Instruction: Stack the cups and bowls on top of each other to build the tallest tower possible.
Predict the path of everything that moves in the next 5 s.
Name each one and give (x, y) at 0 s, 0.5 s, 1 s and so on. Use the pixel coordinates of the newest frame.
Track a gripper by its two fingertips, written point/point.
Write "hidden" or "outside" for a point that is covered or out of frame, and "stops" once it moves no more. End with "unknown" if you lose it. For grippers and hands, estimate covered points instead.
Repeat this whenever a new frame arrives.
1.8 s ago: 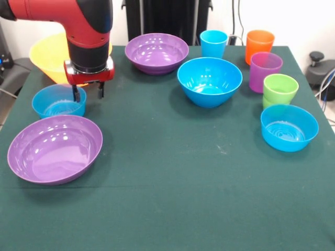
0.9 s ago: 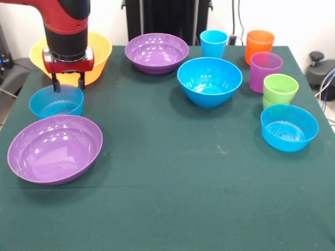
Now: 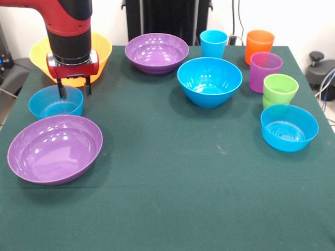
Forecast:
small translucent blue bowl: (56, 104) (56, 104) (68, 97) (75, 96) (79, 95) (77, 96) (73, 96) (69, 97) (53, 106) (50, 104) (59, 110)
wide purple bowl: (55, 150) (55, 150) (55, 150) (55, 150) (55, 150) (54, 151) (53, 152) (53, 152) (54, 158) (55, 163) (55, 165)
gripper: (86, 94)/(68, 96) (92, 97)/(74, 100) (103, 104)/(87, 107) (106, 108)/(89, 111) (107, 108)/(90, 112) (106, 108)/(90, 112) (101, 108)/(92, 110) (97, 108)/(91, 109) (81, 103)/(81, 103) (76, 99)/(76, 99) (88, 100)/(88, 100)

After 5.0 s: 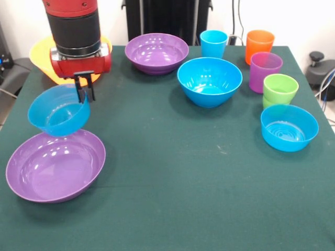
small translucent blue bowl: (59, 110) (85, 113) (125, 111) (160, 110) (153, 121) (148, 131) (151, 136) stops
gripper: (87, 100)/(87, 100) (112, 102)/(112, 102) (152, 99)/(152, 99) (186, 97)/(186, 97) (183, 107)/(183, 107) (173, 121)/(173, 121) (176, 127)/(176, 127) (176, 127)/(176, 127) (184, 125)/(168, 129) (184, 125)/(168, 129) (173, 114)/(155, 117)

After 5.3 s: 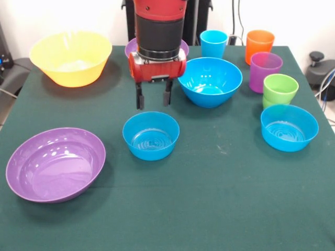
gripper: (165, 104)/(146, 106) (170, 100)/(151, 102) (192, 95)/(172, 98) (197, 86)/(178, 89) (199, 84)/(179, 87) (198, 84)/(178, 87) (169, 89)/(148, 91) (131, 92)/(108, 93) (115, 103)/(92, 105) (124, 109)/(102, 112) (122, 114)/(99, 117)

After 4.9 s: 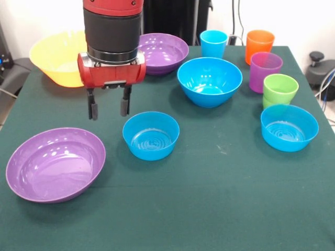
wide purple bowl: (55, 165) (55, 165) (55, 165) (55, 165) (58, 164) (63, 160) (60, 162) (55, 161) (55, 161) (50, 164) (43, 164)
gripper: (123, 113)/(101, 116) (107, 123)/(84, 126) (99, 138)/(77, 143) (107, 142)/(86, 147) (111, 145)/(91, 150) (121, 150)/(102, 156) (118, 153)/(100, 159) (112, 154)/(94, 159) (104, 152)/(85, 157) (97, 152)/(89, 154) (88, 152)/(88, 152)

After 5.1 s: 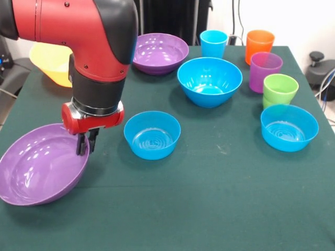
wide purple bowl: (42, 164) (39, 158) (39, 135) (53, 115) (83, 108) (109, 104) (117, 98) (120, 95) (138, 95) (158, 99) (156, 99)
gripper: (87, 151)/(87, 151) (82, 139)/(82, 139) (82, 118)/(82, 118) (98, 98)/(98, 98) (122, 90)/(122, 90) (145, 87)/(145, 87) (153, 84)/(153, 84) (154, 82)/(154, 82) (171, 82)/(171, 82) (191, 87)/(191, 87) (185, 88)/(185, 88)

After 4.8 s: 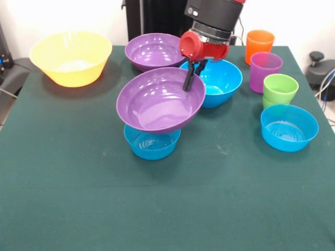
small translucent blue bowl: (152, 135) (152, 135) (152, 135) (152, 135) (152, 135) (152, 135) (152, 135) (152, 135) (153, 135) (155, 137) (162, 138)
wide purple bowl: (161, 100) (148, 97) (141, 97) (146, 104) (147, 109) (142, 110) (138, 111) (137, 113) (138, 114) (144, 115) (152, 115)
gripper: (191, 89)/(191, 89) (176, 86)/(176, 86) (173, 86)/(173, 86) (176, 94)/(176, 94) (176, 97)/(176, 97) (168, 98)/(168, 98) (167, 100)/(167, 100) (168, 103)/(168, 103) (170, 104)/(170, 104) (177, 105)/(177, 105) (186, 106)/(186, 106)

